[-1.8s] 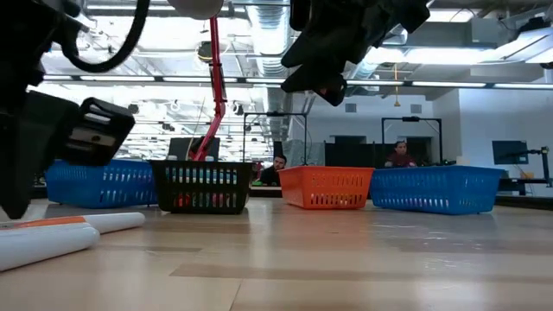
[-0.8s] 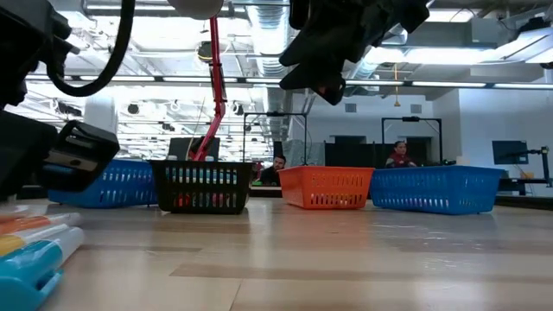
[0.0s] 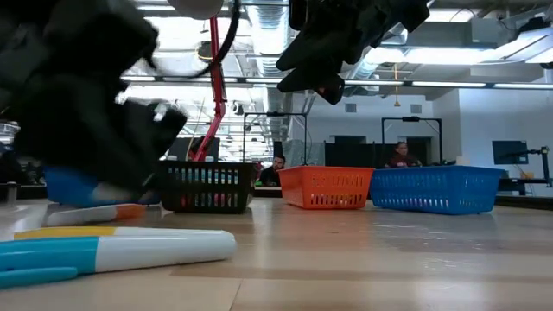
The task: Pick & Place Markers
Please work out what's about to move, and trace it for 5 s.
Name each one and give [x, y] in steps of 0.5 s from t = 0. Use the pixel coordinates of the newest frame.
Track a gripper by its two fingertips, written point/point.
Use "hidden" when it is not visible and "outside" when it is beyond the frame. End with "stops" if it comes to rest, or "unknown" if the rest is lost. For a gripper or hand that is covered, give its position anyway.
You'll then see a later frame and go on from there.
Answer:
black-capped marker: [125, 192] [195, 72] [214, 59] [215, 67] [216, 69] [291, 88] [414, 117] hidden hidden hidden hidden
robot's left gripper: [152, 196]/[144, 197] [213, 51]/[210, 49] [223, 61]/[221, 59] [220, 70]/[219, 69] [220, 69]/[219, 68] [221, 71]/[220, 70] [221, 71]/[219, 70] [222, 70]/[220, 69] stops
robot's right gripper: [279, 69]/[279, 87] [279, 90]/[273, 101] [227, 75]/[229, 78] [224, 64]/[226, 68] [223, 62]/[224, 63] [282, 96]/[283, 96] [419, 109]/[422, 108] [414, 145]/[419, 143] [347, 113]/[352, 120] [261, 103]/[258, 118] [157, 220]/[163, 217]

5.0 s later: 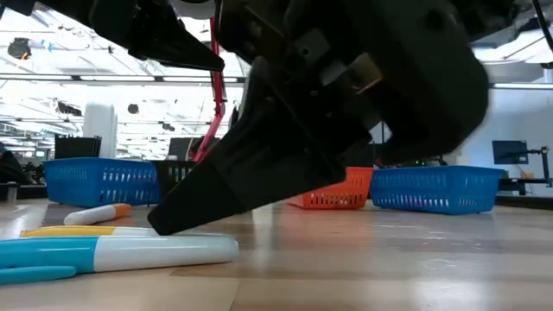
yellow-capped marker: [126, 235] [124, 233] [277, 117] [383, 143] [413, 162] hidden hidden hidden hidden hidden hidden
turquoise-capped marker: [102, 255] [138, 254] [128, 255] [126, 255] [126, 255] [126, 255] [126, 255] [135, 240] [155, 208] [345, 112] hidden
robot's right gripper: [159, 224]/[165, 221] [180, 259]/[182, 252] [291, 100]/[289, 102] [398, 137]/[400, 137] [409, 160]/[414, 161] [328, 20]/[327, 40] [217, 34]/[211, 62] [154, 250]/[156, 234] [187, 244]/[187, 242] [355, 83]/[354, 84] [449, 158]/[451, 154]

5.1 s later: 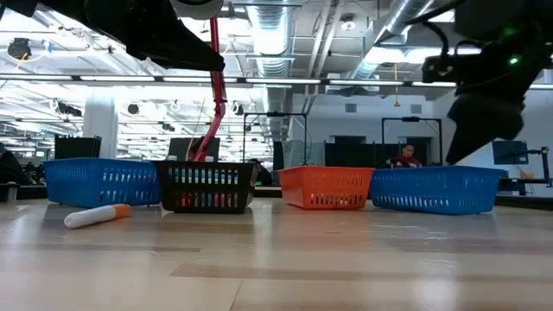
orange-capped marker: [98, 215] [98, 215] [94, 215] [67, 214] [41, 214] [50, 210] [70, 195] [118, 163] [158, 138] [164, 138] [189, 131]
robot's left gripper: [223, 67]/[221, 63] [178, 63]/[160, 46] [117, 185]/[85, 191] [114, 220]/[86, 228] [111, 221]/[104, 222] [82, 171]/[50, 167] [65, 219]/[36, 225] [115, 178]/[109, 177] [165, 140]/[161, 140] [178, 137]/[175, 137] [183, 135]/[179, 134]
robot's right gripper: [449, 161]/[451, 156] [375, 149]/[386, 148] [316, 88]/[326, 99] [316, 86]/[325, 98] [315, 86]/[324, 97] [315, 86]/[324, 97] [314, 82]/[322, 95] [246, 77]/[251, 90] [179, 128]/[189, 133] [179, 120]/[186, 125] [186, 130]/[188, 131]

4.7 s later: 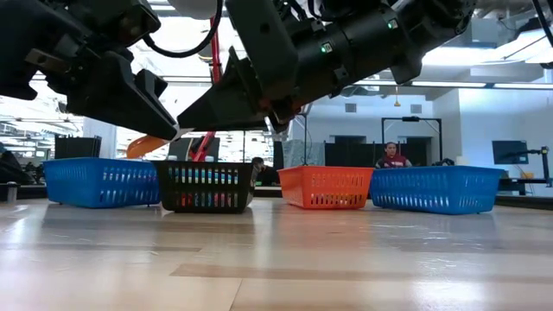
orange-capped marker: [166, 137] [204, 127] [295, 113] [397, 102] hidden hidden hidden hidden hidden hidden hidden
robot's left gripper: [181, 136]/[177, 136] [189, 128]/[184, 128] [192, 128]/[185, 127] [191, 128]/[185, 127] [191, 128]/[185, 126] [191, 128]/[185, 127] [191, 128]/[185, 127] [193, 129]/[187, 127] [193, 129]/[188, 127] [195, 120]/[189, 118] outside
robot's right gripper: [181, 122]/[185, 125] [190, 140]/[192, 142] [309, 65]/[311, 66] [423, 132]/[427, 131] [412, 157]/[417, 156] [414, 137]/[421, 145] outside outside outside [502, 229]/[502, 234] [212, 114]/[220, 119]

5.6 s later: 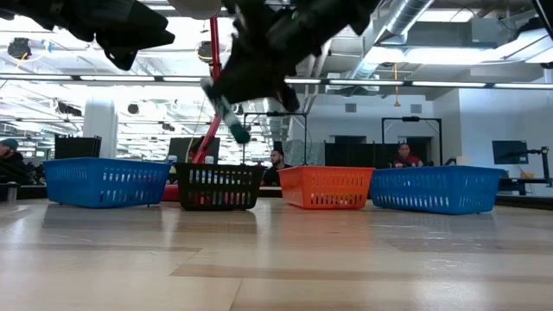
green dry-erase marker: [226, 111] [180, 86] [127, 124] hidden hidden hidden hidden hidden hidden hidden hidden
robot's left gripper: [173, 38]/[167, 26] outside outside outside outside [112, 10]/[112, 10] [128, 21]/[128, 21] [137, 62]/[137, 62] stops
robot's right gripper: [212, 100]/[216, 106] [178, 72]/[182, 77] [124, 104]/[131, 109] [158, 56]/[168, 69] [304, 40]/[309, 48] [384, 35]/[382, 44] [408, 53]/[405, 58] [420, 76]/[416, 81] [429, 81]/[424, 85] stops

